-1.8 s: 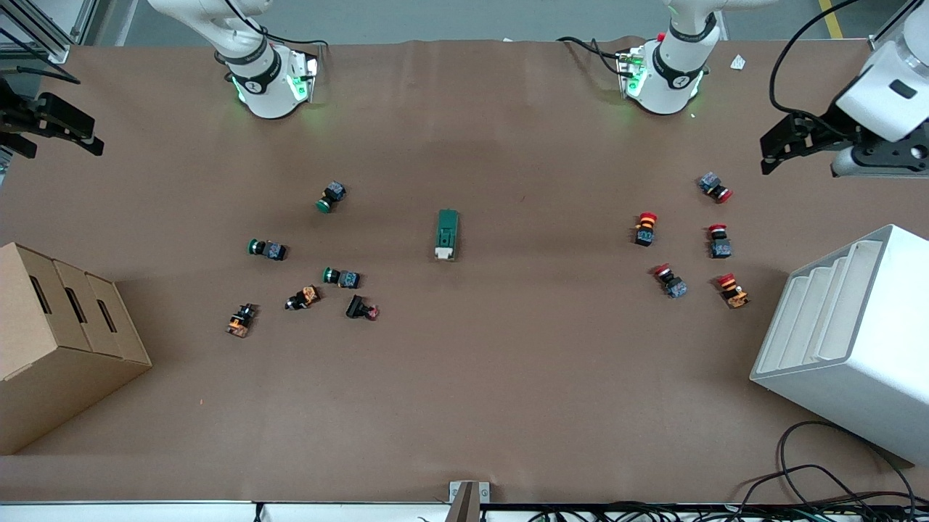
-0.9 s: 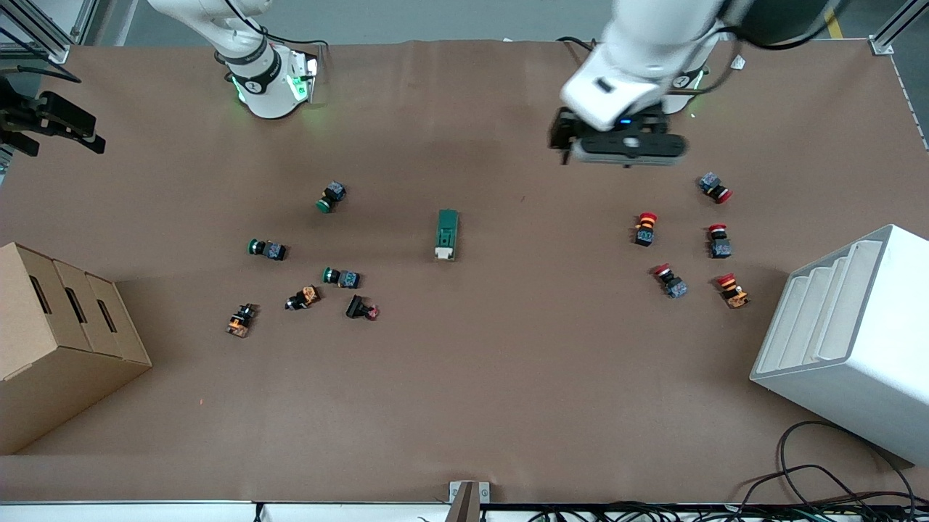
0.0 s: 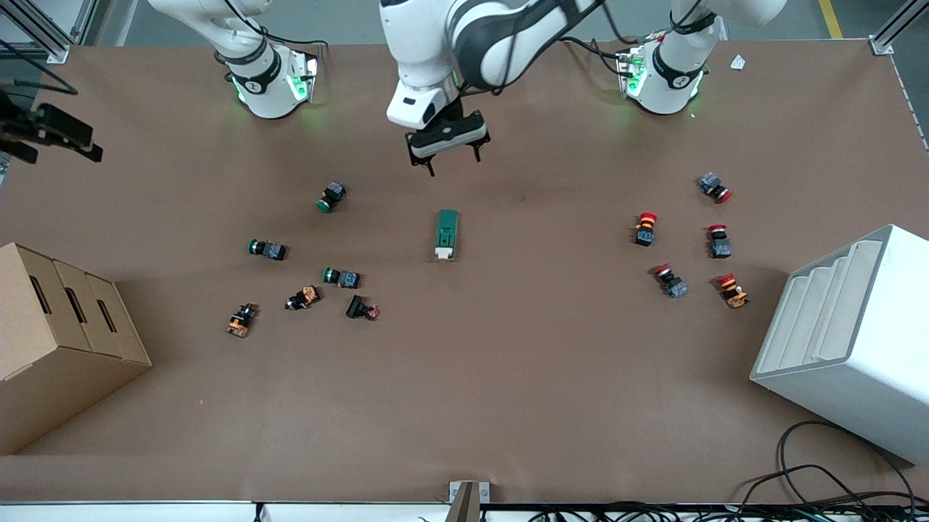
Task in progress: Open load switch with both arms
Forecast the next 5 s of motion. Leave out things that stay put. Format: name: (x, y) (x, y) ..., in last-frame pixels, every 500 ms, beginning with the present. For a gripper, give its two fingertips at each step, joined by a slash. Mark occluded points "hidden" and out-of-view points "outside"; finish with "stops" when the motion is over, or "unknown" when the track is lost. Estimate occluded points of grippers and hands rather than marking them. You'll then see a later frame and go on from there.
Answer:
robot's left gripper: (434, 173)/(475, 160) (423, 192)/(459, 179) (428, 204)/(463, 196) (427, 215)/(462, 214) (432, 229)/(467, 230) (435, 232)/(470, 232) (432, 232)/(467, 232) (431, 231)/(466, 231) stops
robot's right gripper: (38, 158)/(99, 156) (82, 205)/(136, 205) (150, 206)/(199, 221) (279, 214)/(314, 246) (371, 220)/(390, 258) (414, 227)/(423, 266) (431, 230)/(436, 268) (441, 223)/(445, 261) (440, 214)/(444, 251) (438, 197)/(444, 234) (437, 191)/(443, 229)

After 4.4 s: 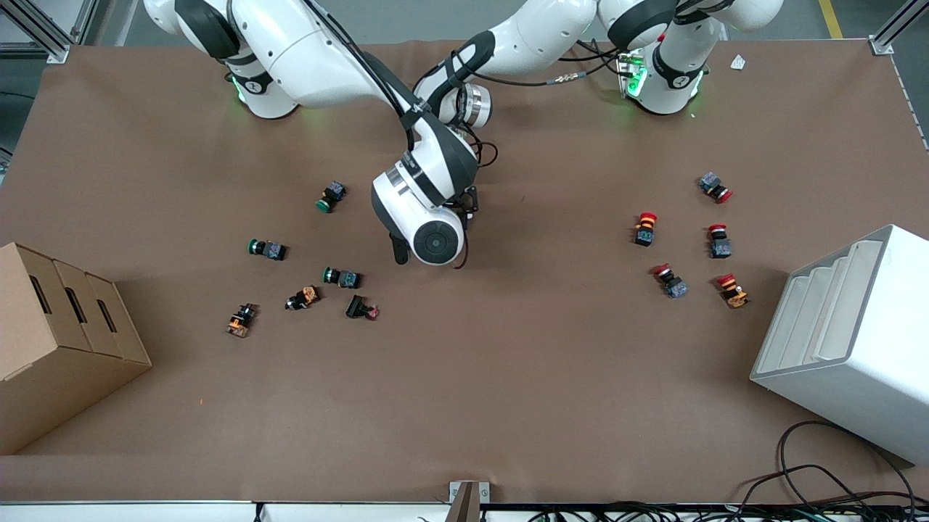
robot's left gripper: (429, 230)/(464, 230) (427, 228)/(462, 229) (425, 224)/(460, 226) (423, 219)/(458, 221) (423, 218)/(458, 219) (424, 217)/(458, 219) (424, 218)/(458, 220) (426, 217)/(460, 218) (430, 211)/(464, 207) (413, 216)/(450, 210) (418, 224)/(462, 218)
robot's right gripper: (438, 199)/(444, 237) (437, 192)/(443, 230) (438, 185)/(445, 222) (440, 181)/(448, 217) (440, 180)/(447, 216) (439, 180)/(447, 216) (406, 212)/(426, 246) (279, 258)/(318, 282) (161, 279)/(210, 285) (84, 267)/(140, 269) (68, 254)/(127, 256)

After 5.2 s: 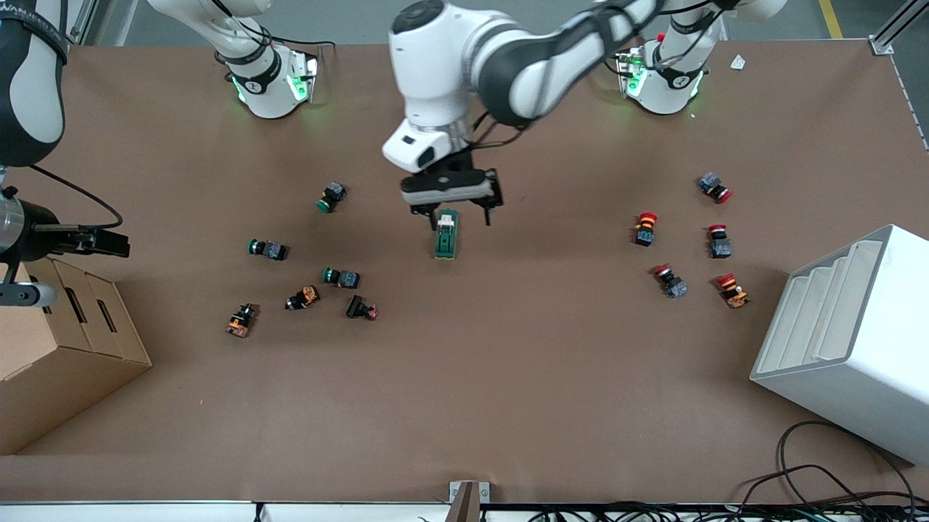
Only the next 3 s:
robot's left gripper: (437, 229)/(486, 224) (502, 240)/(559, 241) (562, 229)/(622, 236) (696, 202)/(759, 212) (764, 184)/(827, 186) (759, 162)/(820, 164) (765, 158)/(827, 160)
robot's right gripper: (64, 248)/(125, 251) (83, 233)/(141, 234) (65, 216)/(122, 218) (72, 190)/(131, 190) (55, 161)/(117, 161) (48, 144)/(111, 144) (49, 147)/(112, 147)

